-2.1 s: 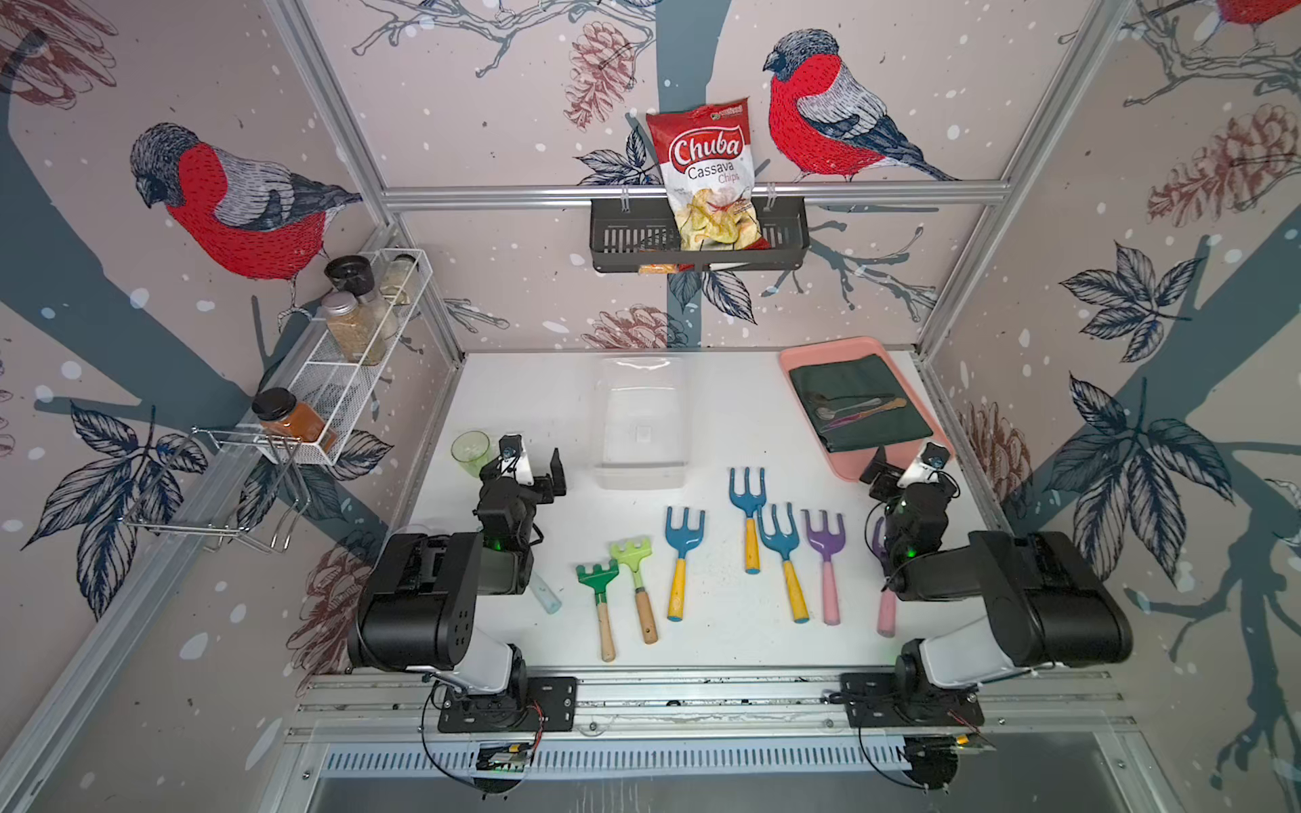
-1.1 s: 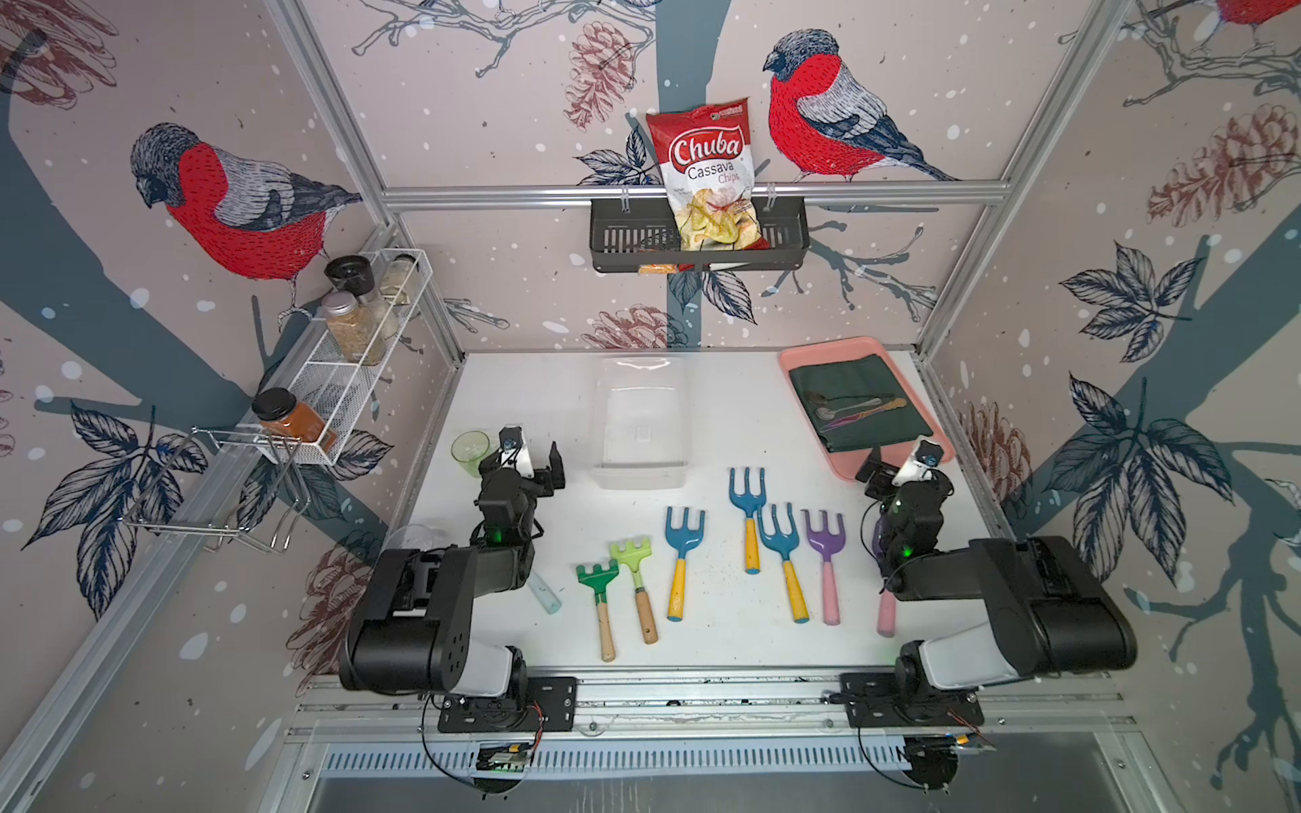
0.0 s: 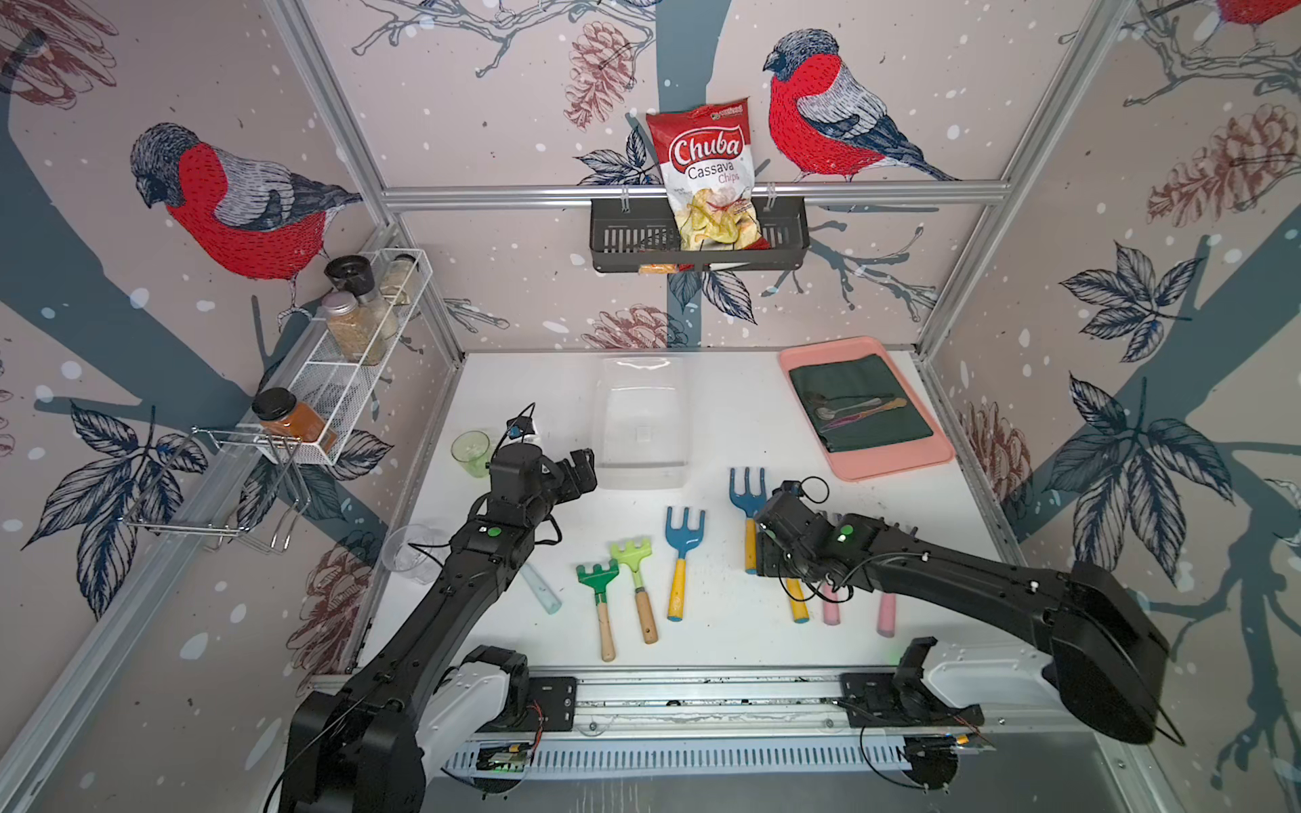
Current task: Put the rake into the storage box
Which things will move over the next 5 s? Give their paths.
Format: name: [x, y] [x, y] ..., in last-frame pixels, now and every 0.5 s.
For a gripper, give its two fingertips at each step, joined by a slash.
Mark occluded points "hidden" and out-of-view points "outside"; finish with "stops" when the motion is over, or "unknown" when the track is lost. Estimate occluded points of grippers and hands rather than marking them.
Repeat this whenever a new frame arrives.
blue rake with yellow handle: [785, 559] [785, 559] [785, 559] [773, 526] [761, 493] [741, 476] [729, 477] [733, 473] [703, 440] [663, 406] [660, 414]
robot's left gripper: [546, 467]/[590, 454] [562, 480]/[603, 466] [580, 470]/[618, 458] [608, 459]/[644, 452] [670, 462]/[696, 458] [694, 460]/[710, 456] [708, 462]/[718, 459] [723, 456]/[725, 456] [698, 414]/[699, 414] [653, 386]/[654, 386] [653, 406]/[654, 406]
robot's right gripper: [758, 554]/[796, 555] [773, 577]/[802, 579] [778, 579]/[794, 579] [778, 570]/[790, 570] [763, 514]/[775, 515] [735, 496]/[746, 497] [724, 497]/[735, 496] [730, 498]/[742, 497] [750, 467]/[785, 468] [790, 466]/[826, 472] [793, 471]/[829, 476]

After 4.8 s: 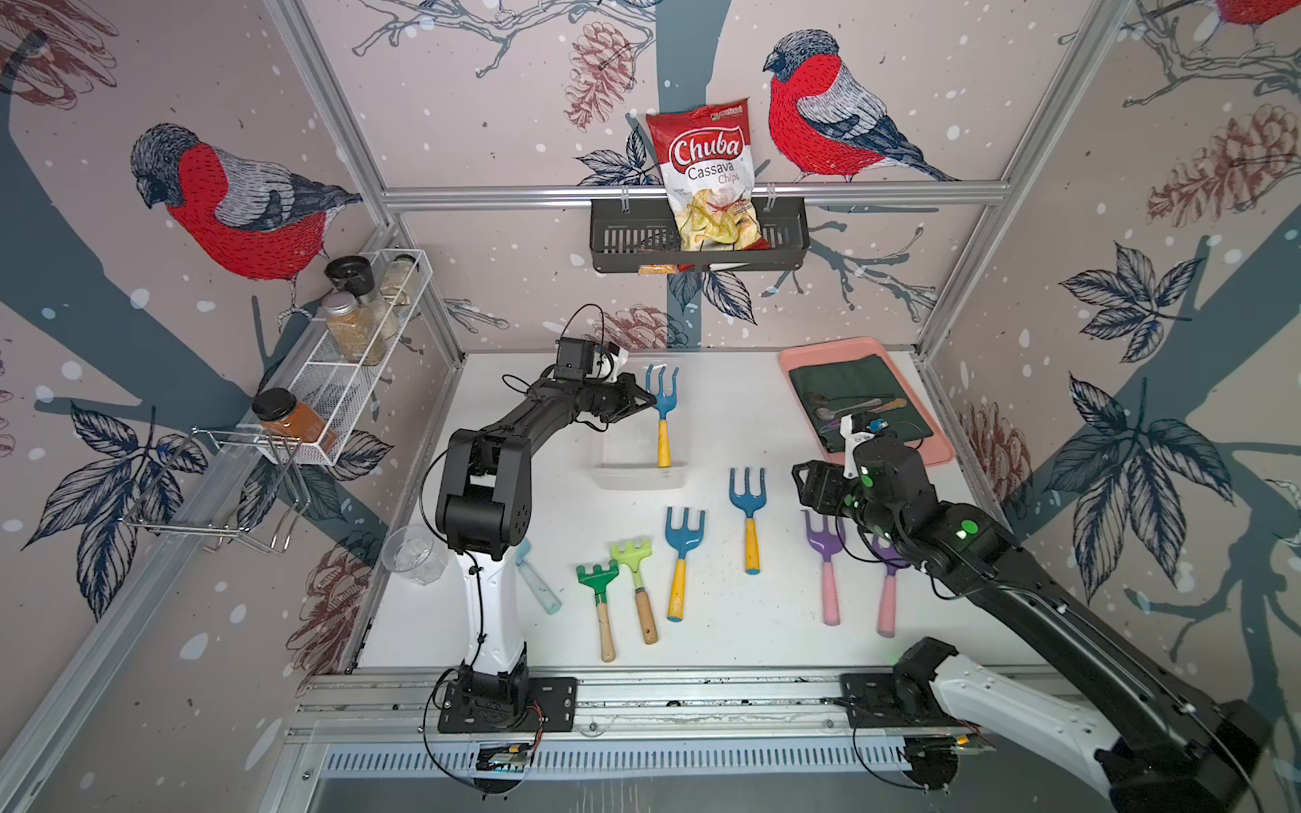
blue rake with yellow handle: [748, 516] [748, 516] [748, 516] [748, 516] [748, 516] [748, 516] [745, 509] [740, 469] [736, 461] [731, 455] [684, 422]
robot's left gripper: [654, 401]/[655, 400] [653, 408]/[654, 407] [659, 415]/[660, 414] [651, 422]/[660, 417] [645, 405]/[662, 396] [644, 394]/[662, 384] [657, 421]/[675, 413] [693, 436]/[712, 429] [713, 437]/[727, 431] [728, 429]/[730, 429] [674, 393]/[675, 392]
robot's right gripper: [794, 469]/[829, 475] [795, 472]/[831, 477] [793, 477]/[829, 482] [789, 486]/[825, 492] [773, 515]/[806, 519] [740, 543]/[769, 542] [741, 545]/[753, 543] [737, 493]/[750, 493] [733, 489]/[744, 489] [726, 485]/[751, 486] [764, 462]/[801, 468]

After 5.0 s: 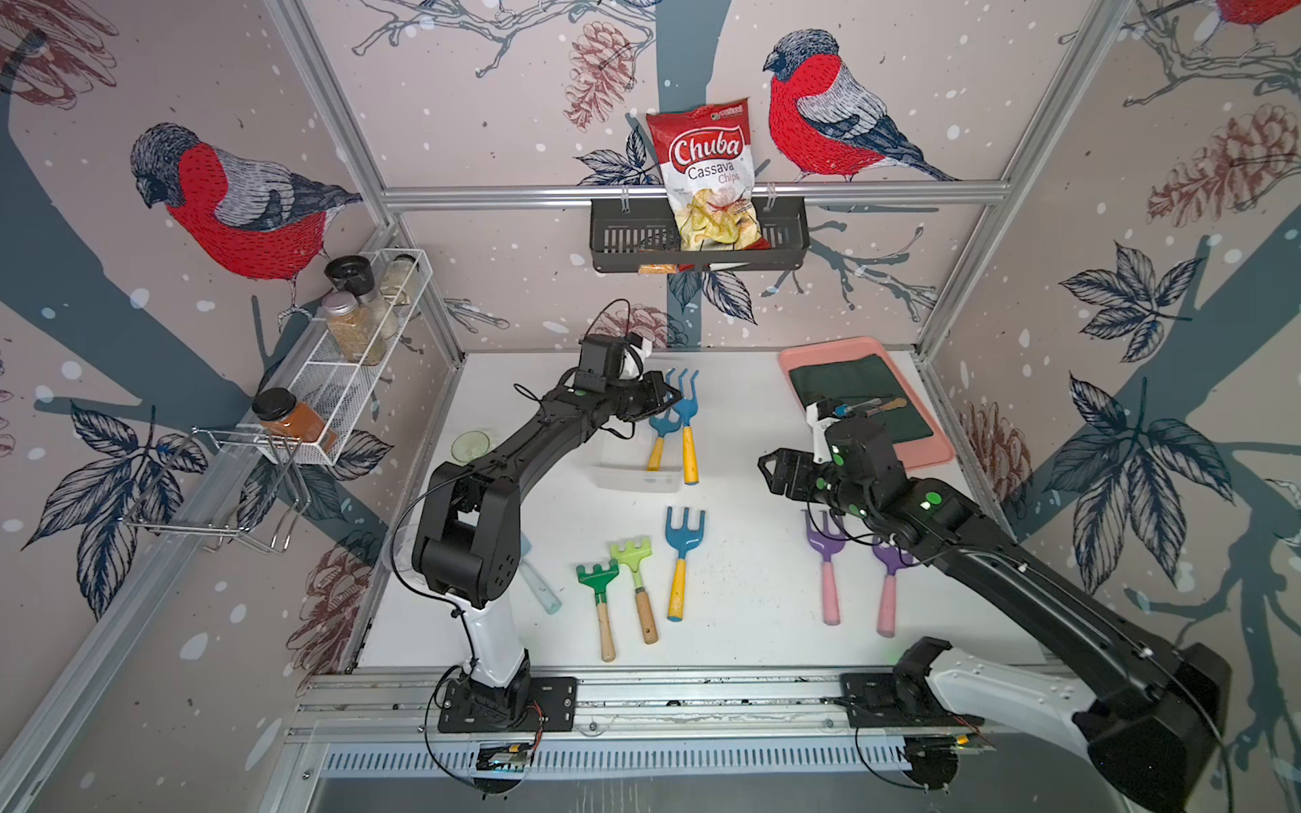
purple rake with pink handle: [827, 563] [827, 563] [827, 563] [827, 563] [827, 563] [827, 563] [827, 563] [822, 563] [789, 513] [748, 480] [738, 471]
robot's left gripper: [679, 396]/[681, 395] [655, 397]/[656, 396] [664, 407]/[666, 407] [664, 416]/[667, 415] [655, 417]/[675, 409] [645, 417]/[675, 405] [640, 415]/[670, 402] [648, 411]/[677, 398] [682, 418]/[708, 407] [703, 424]/[726, 415] [719, 445]/[738, 438]
robot's right gripper: [760, 462]/[797, 468] [784, 473]/[822, 481] [789, 481]/[827, 490] [792, 487]/[830, 496] [797, 502]/[836, 512] [800, 544]/[839, 555] [799, 573]/[836, 583] [811, 589]/[829, 594] [785, 546]/[798, 549] [737, 504]/[749, 504] [729, 493]/[740, 493]

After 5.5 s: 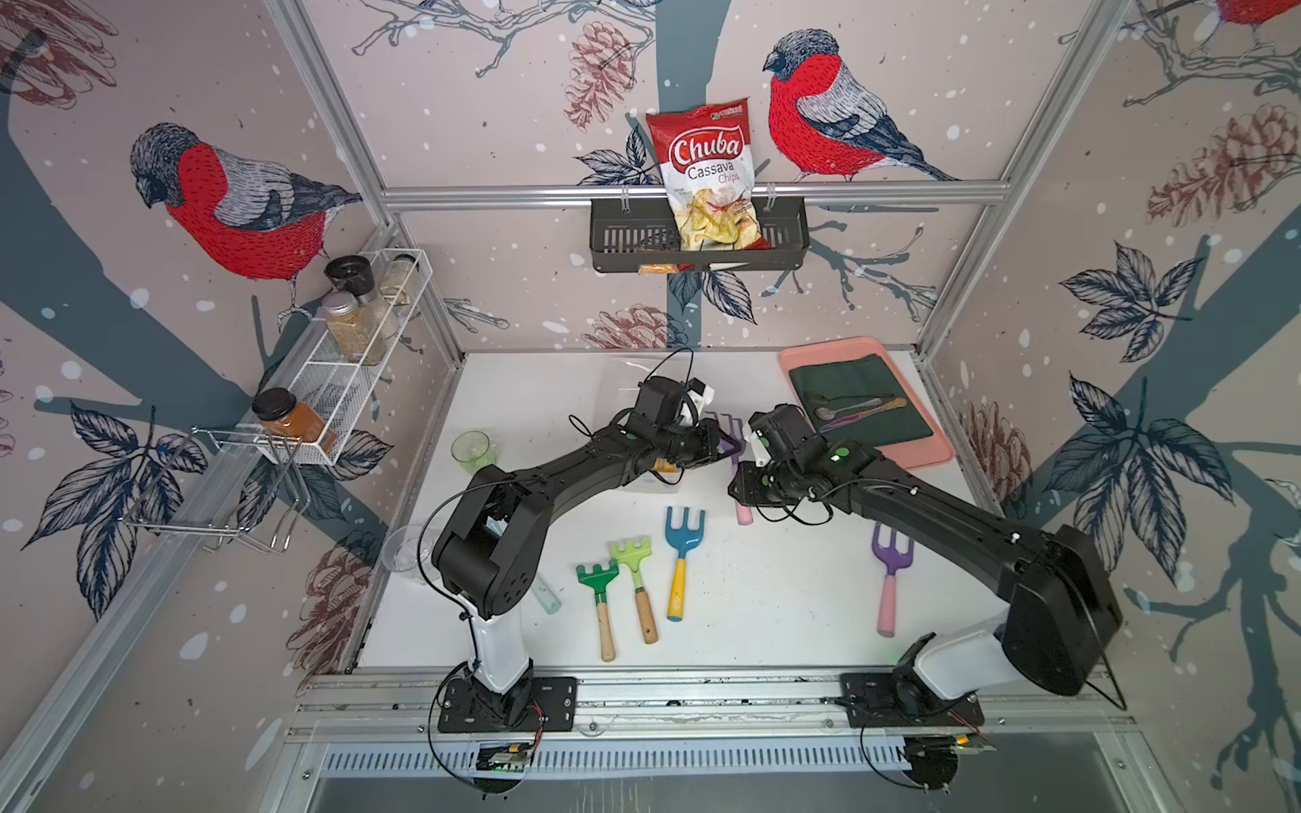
purple rake with pink handle: [736, 465] [734, 457] [691, 431] [666, 420] [667, 431] [664, 434] stops
purple rake with pink handle: [890, 577] [890, 577] [890, 577] [890, 577] [890, 577] [890, 577] [890, 577] [889, 576] [872, 562] [814, 512] [744, 468]
robot's left gripper: [738, 449]/[741, 448] [734, 438]/[736, 438] [667, 395]/[669, 395] [668, 409]/[669, 409] [670, 423]/[676, 423] [654, 423]/[680, 421] [639, 424]/[673, 418] [649, 414]/[684, 406] [662, 416]/[695, 409] [686, 429]/[714, 419] [704, 436]/[726, 428]
robot's right gripper: [729, 492]/[741, 492] [727, 477]/[760, 480] [776, 473]/[811, 482] [788, 483]/[823, 494] [789, 490]/[825, 501] [804, 499]/[850, 517] [844, 531]/[895, 560] [859, 567]/[911, 598] [850, 581]/[865, 592] [815, 541]/[828, 547] [720, 486]/[731, 487]

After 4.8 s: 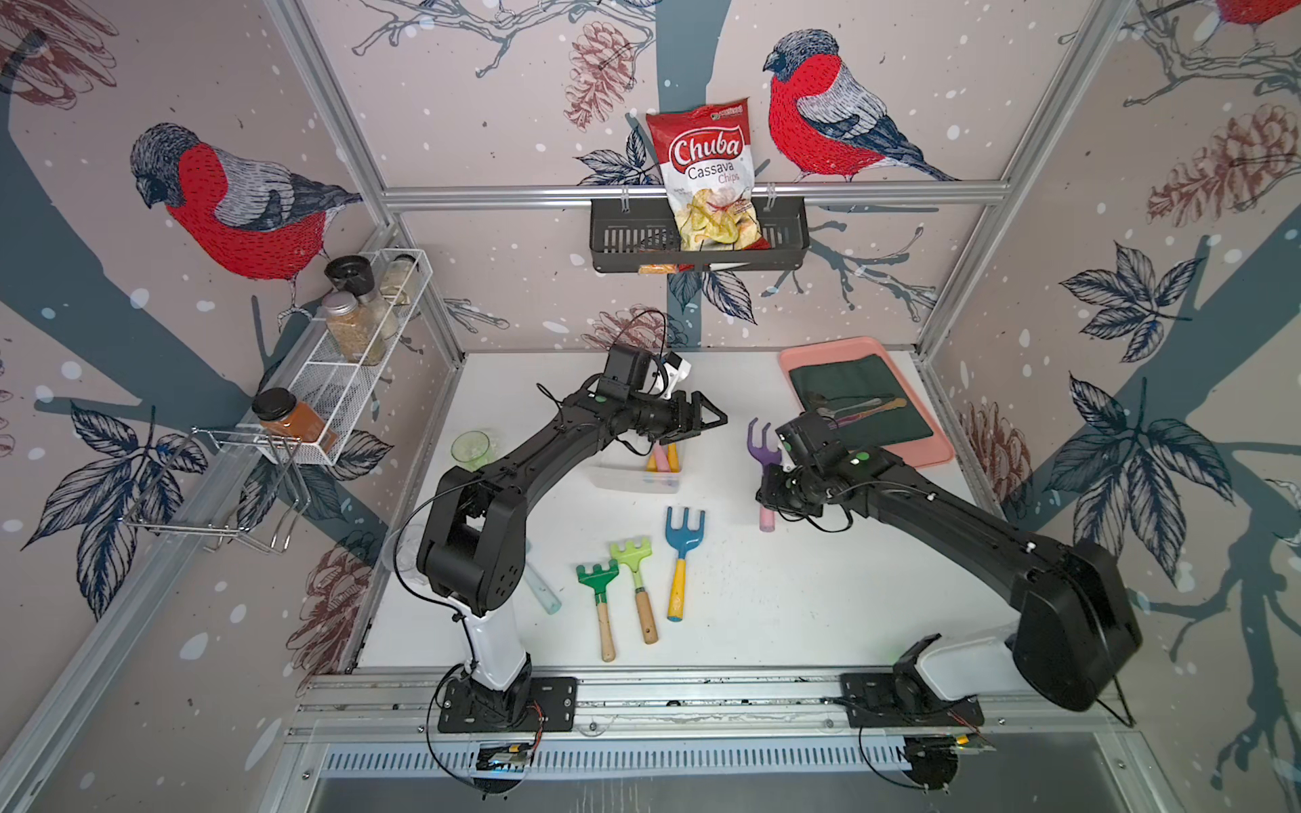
purple rake with pink handle: [766, 472] [711, 462] [705, 449] [678, 420] [659, 412] [659, 425] stops
blue rake with yellow handle: [681, 561] [681, 561] [681, 561] [681, 561] [681, 561] [681, 561] [681, 561] [681, 561] [678, 562] [680, 564] [705, 542]
robot's left gripper: [702, 430]/[726, 420] [701, 440]/[719, 434] [709, 429]/[712, 428] [662, 390]/[665, 389] [658, 395]/[660, 394] [661, 414]/[663, 413] [652, 415]/[666, 408] [639, 381]/[662, 371] [625, 424]/[650, 412] [622, 444]/[646, 434] [641, 454]/[665, 443]
robot's right gripper: [757, 497]/[769, 500] [699, 485]/[710, 485] [690, 481]/[714, 481] [697, 457]/[737, 464] [708, 459]/[748, 466] [707, 466]/[747, 474] [704, 468]/[744, 475] [682, 523]/[724, 529] [653, 583]/[683, 582] [674, 591]/[687, 590] [708, 587]/[722, 587]

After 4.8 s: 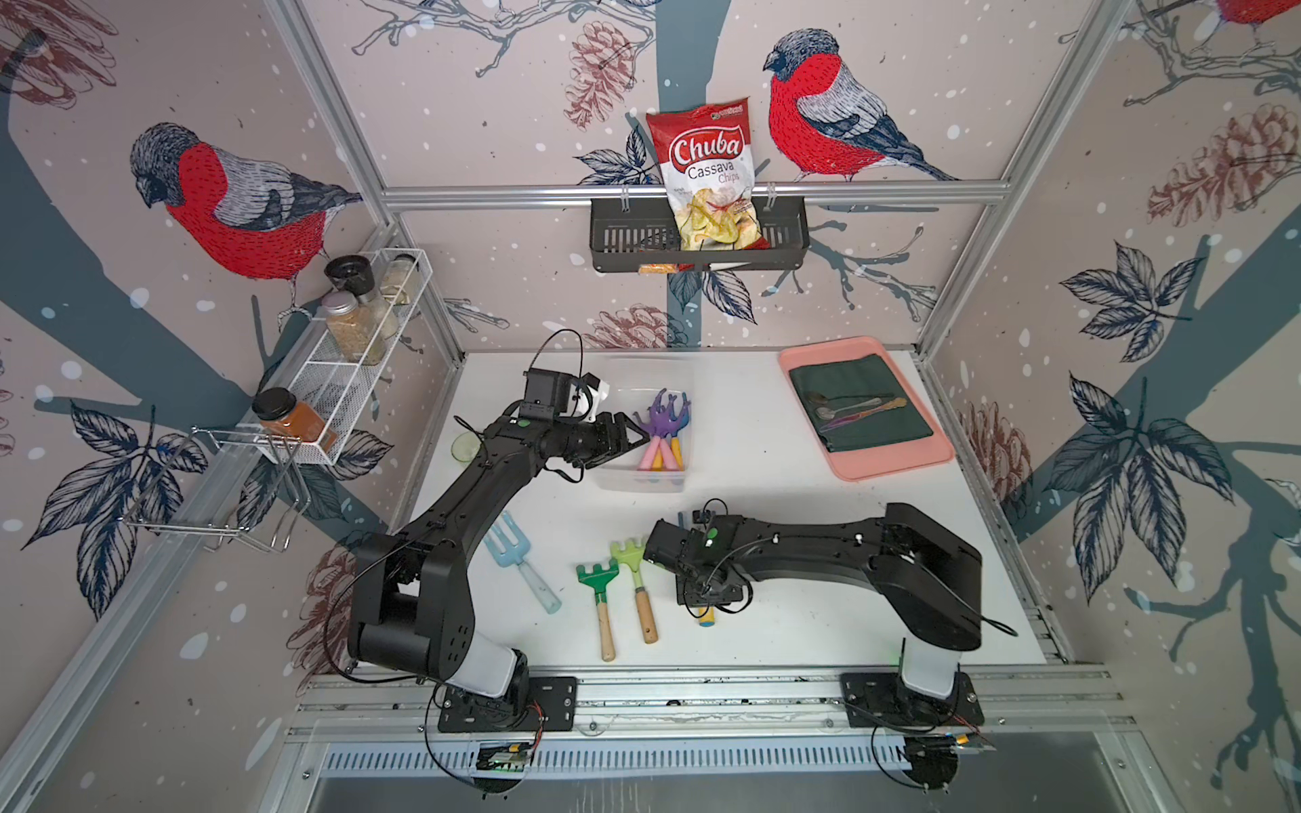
blue rake with yellow handle: [695, 565] [726, 497] [731, 466] [718, 467] [712, 459] [661, 417] [630, 410] [628, 424] stops
robot's left gripper: [625, 449]/[648, 438] [682, 464]/[704, 453] [700, 456]/[719, 448] [711, 443]/[718, 440] [716, 434]/[718, 433] [662, 384]/[664, 383] [633, 386]/[636, 385] [633, 405]/[635, 404] [632, 406]/[637, 405] [623, 398]/[640, 395] [614, 379]/[638, 371]
robot's right gripper: [696, 594]/[709, 593] [725, 530]/[738, 533] [719, 495]/[731, 497] [706, 497]/[718, 498] [706, 487]/[729, 491] [734, 471]/[772, 483] [746, 478]/[784, 492] [748, 483]/[785, 497] [749, 480]/[786, 495] [751, 484]/[787, 498] [670, 567]/[713, 564]

